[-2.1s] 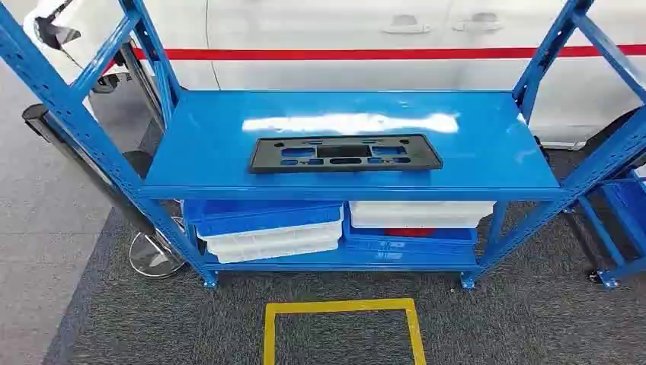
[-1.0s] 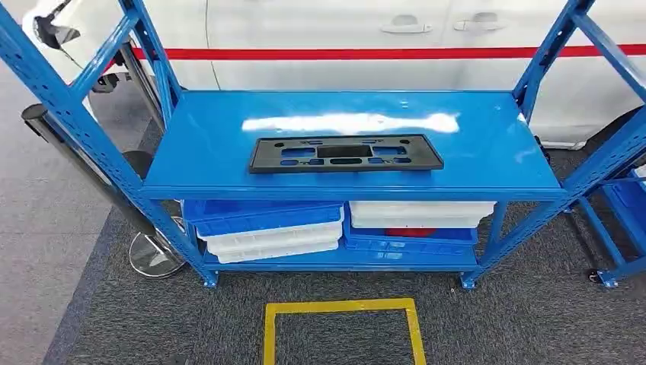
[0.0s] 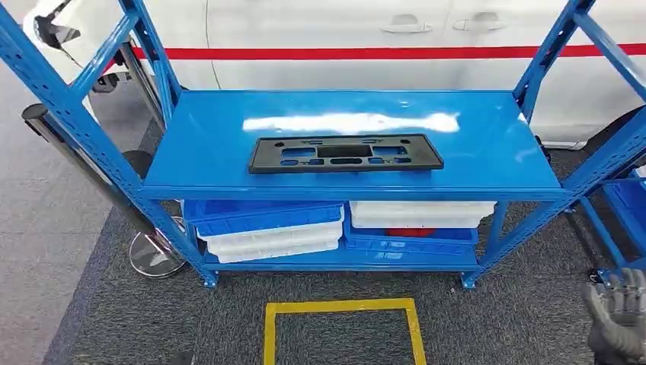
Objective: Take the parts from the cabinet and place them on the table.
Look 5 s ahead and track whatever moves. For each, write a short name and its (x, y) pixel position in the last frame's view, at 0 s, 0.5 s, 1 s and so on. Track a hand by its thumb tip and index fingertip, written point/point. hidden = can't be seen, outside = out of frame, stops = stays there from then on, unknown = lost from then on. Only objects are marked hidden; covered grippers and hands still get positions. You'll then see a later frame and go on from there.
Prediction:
black plastic license plate holder: (346, 153) (346, 153) (346, 153) (348, 153) (353, 154) (352, 155) (353, 159) (356, 164) (354, 182) (351, 204) (364, 211)
right robot hand: (587, 286)/(602, 270) outside (605, 265)/(637, 217) (503, 254)/(574, 185) (421, 273)/(444, 209) (394, 284)/(405, 219) (398, 266)/(415, 202) (410, 240)/(438, 179) (402, 243)/(421, 183) (389, 253)/(394, 195) (378, 257)/(378, 199)

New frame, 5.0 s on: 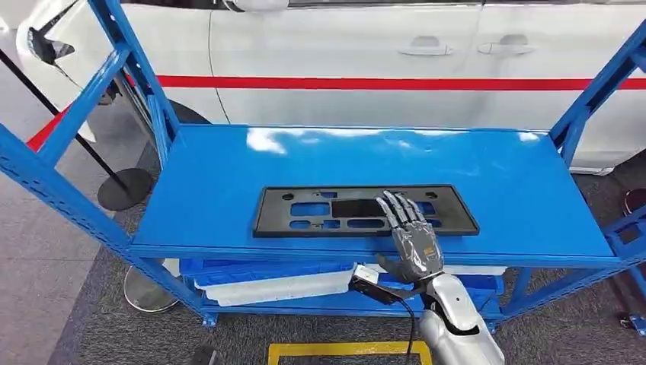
black plastic license plate holder: (364, 211) (352, 213) (364, 212) (356, 210) (375, 207) (504, 196) (634, 186) (636, 223) (637, 260) (639, 291) (641, 317)
right robot hand: (378, 257)/(378, 199) (373, 255)/(373, 198) (373, 234)/(378, 176) (380, 228)/(383, 190) (404, 223)/(404, 202) (500, 219)/(491, 203) (596, 215)/(577, 205) (596, 250)/(578, 239) (596, 285)/(578, 274) (597, 316)/(582, 303) (599, 343)/(588, 330)

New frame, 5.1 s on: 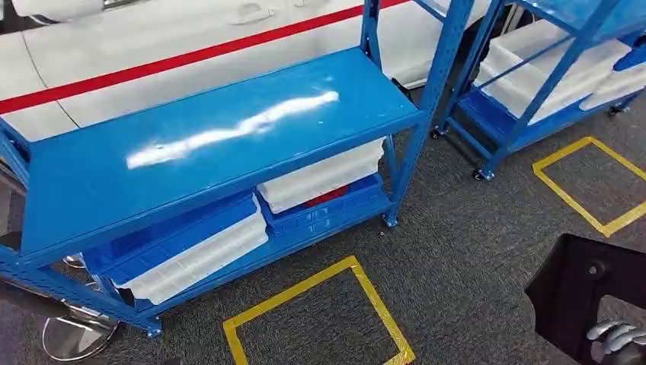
black plastic license plate holder: (641, 323) (632, 315) (615, 289) (605, 279) (599, 281) (601, 284) (619, 304) (633, 327) (638, 342) stops
right robot hand: (600, 349)/(589, 336) (587, 343)/(564, 329) (564, 314)/(538, 301) (553, 303)/(526, 291) (545, 303)/(518, 292) (550, 305)/(520, 295) (575, 330)/(546, 316) (598, 354)/(571, 343) (612, 363)/(589, 361) (622, 363)/(604, 363) (624, 363)/(606, 362)

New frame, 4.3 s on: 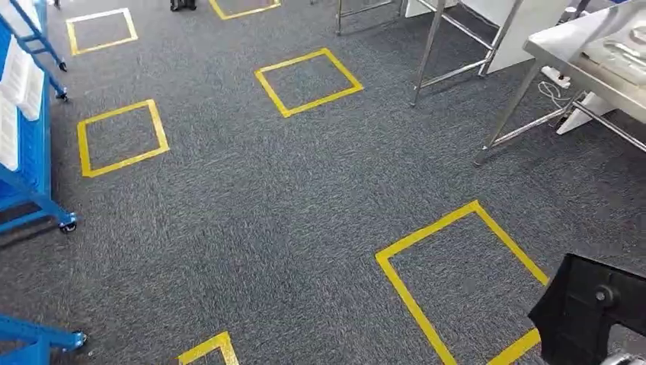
black plastic license plate holder: (640, 347) (641, 346) (641, 346) (642, 345) (643, 277) (642, 151) (579, 111) (578, 91) (579, 86) (558, 95) (555, 98)
right robot hand: (621, 363)/(603, 363) (623, 363)/(605, 362) (625, 363)/(607, 361) (628, 363)/(610, 360) (629, 292)/(642, 272) (606, 171)/(628, 161) (593, 169)/(612, 159) (585, 151)/(612, 137) (600, 147)/(624, 131) (577, 157)/(602, 141) (580, 165)/(602, 148)

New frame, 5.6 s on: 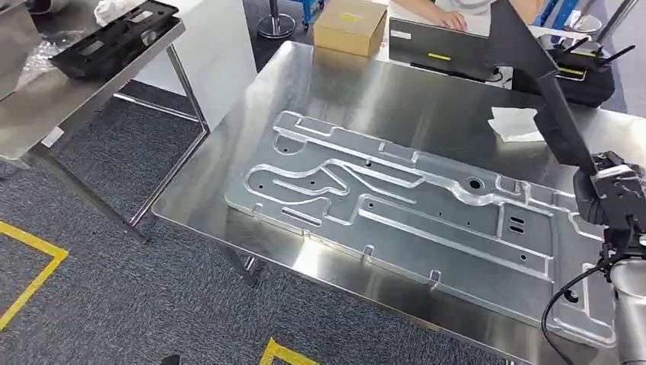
black plastic license plate holder: (552, 103) (497, 102) (431, 117) (402, 132) (388, 165) (386, 179) (374, 167) (374, 166) (380, 168) (374, 158) (378, 139)
right robot hand: (582, 173)/(603, 156) (536, 157)/(555, 139) (470, 160)/(486, 143) (441, 166)/(456, 149) (425, 181)/(434, 164) (428, 185)/(439, 156) (442, 164)/(477, 101) (486, 182)/(531, 111) (549, 223)/(602, 150) (609, 321)/(642, 272) outside

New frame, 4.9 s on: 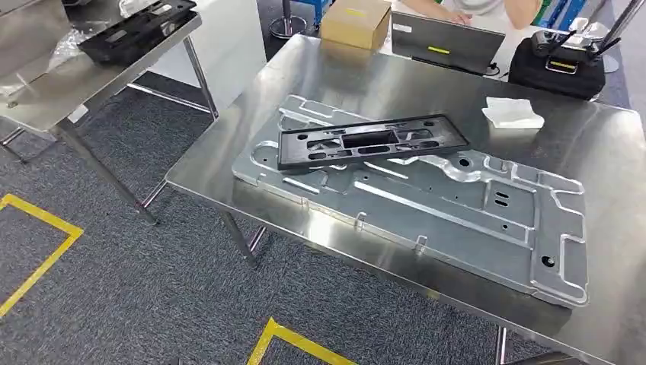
black plastic license plate holder: (370, 142) (410, 124) (448, 115) (501, 111) (543, 113) (598, 130) (632, 145) (644, 154) hidden hidden hidden

